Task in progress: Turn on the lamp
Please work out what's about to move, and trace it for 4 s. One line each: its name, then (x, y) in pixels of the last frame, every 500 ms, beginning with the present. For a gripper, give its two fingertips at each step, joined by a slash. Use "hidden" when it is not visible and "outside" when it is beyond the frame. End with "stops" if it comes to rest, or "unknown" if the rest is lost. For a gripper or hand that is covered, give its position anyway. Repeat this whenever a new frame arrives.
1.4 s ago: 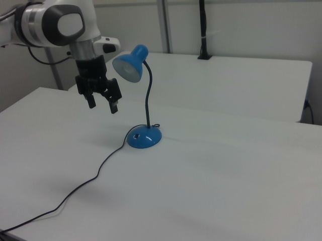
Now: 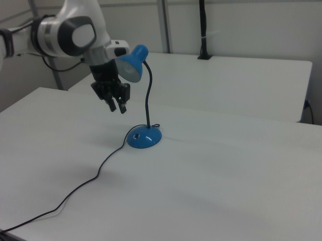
black robot gripper: (113, 110)/(123, 112) (128, 119)/(131, 119) (131, 125)/(133, 124) (132, 129)/(135, 128) (134, 133)/(137, 132) (136, 137)/(138, 136) (129, 136)/(131, 135) (122, 136)/(124, 135) (118, 136)/(120, 135)

